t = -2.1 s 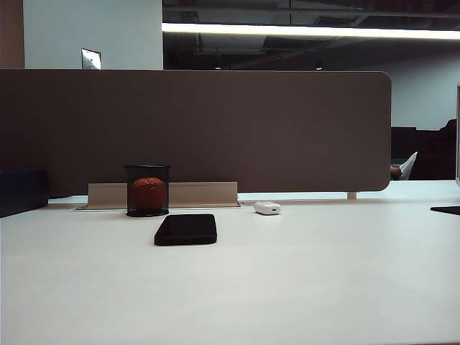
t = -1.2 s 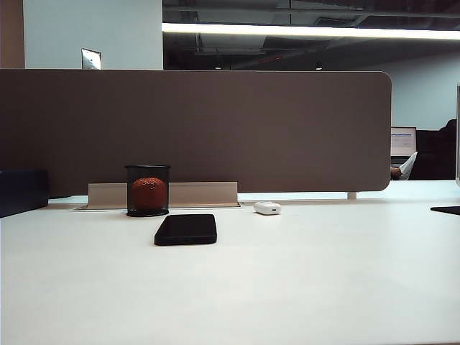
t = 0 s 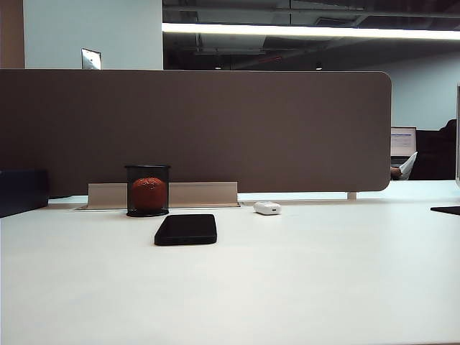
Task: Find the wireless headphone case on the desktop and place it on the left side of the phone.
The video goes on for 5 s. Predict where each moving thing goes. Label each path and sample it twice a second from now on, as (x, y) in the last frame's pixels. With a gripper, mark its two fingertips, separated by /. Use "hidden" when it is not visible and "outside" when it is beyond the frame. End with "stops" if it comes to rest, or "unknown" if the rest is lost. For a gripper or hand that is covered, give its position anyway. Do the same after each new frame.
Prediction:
robot's right gripper: outside outside outside outside outside outside outside outside (348, 1)/(353, 4) (290, 63)/(310, 71) (274, 119)/(297, 123)

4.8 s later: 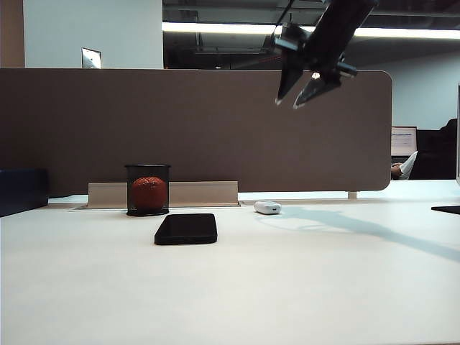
white wireless headphone case: (267, 208) (267, 208) (267, 208) (267, 208) (267, 208) (267, 208) (267, 208) (267, 208) (267, 208) (267, 204) (267, 186)
robot's right gripper: (278, 100)/(296, 105) (273, 148)/(296, 151) (261, 172)/(291, 177) (245, 175)/(278, 180) (245, 192)/(279, 196) (246, 204)/(280, 207) (249, 205)/(281, 208) (252, 209)/(276, 210) (256, 210)/(273, 211) (257, 206)/(274, 208) (257, 184)/(274, 186)

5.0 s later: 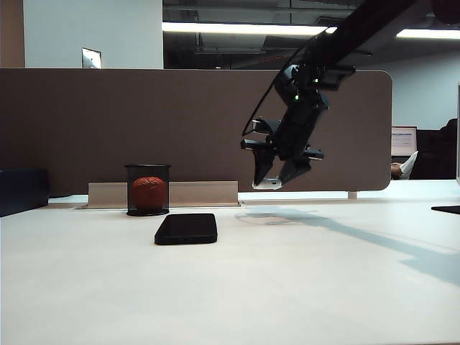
white wireless headphone case: (267, 184) (273, 154) (262, 108) (235, 91) (191, 78) (154, 80) (137, 134) (129, 180) (125, 205) (123, 222) (121, 224)
robot's right gripper: (257, 184)/(274, 186) (263, 154)/(281, 158) (251, 106)/(271, 111) (225, 87)/(246, 96) (178, 74)/(202, 86) (137, 68)/(163, 80) (118, 121)/(144, 132) (113, 184)/(139, 192) (109, 215)/(135, 221) (108, 221)/(134, 227) (101, 219)/(138, 228)

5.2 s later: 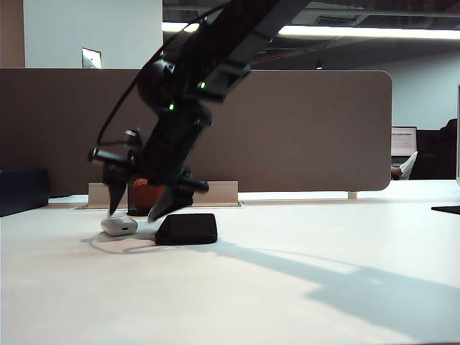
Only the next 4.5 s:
robot's right gripper: (109, 213)/(146, 221) (133, 146)/(164, 154) (212, 75)/(229, 80) outside outside outside outside outside outside outside

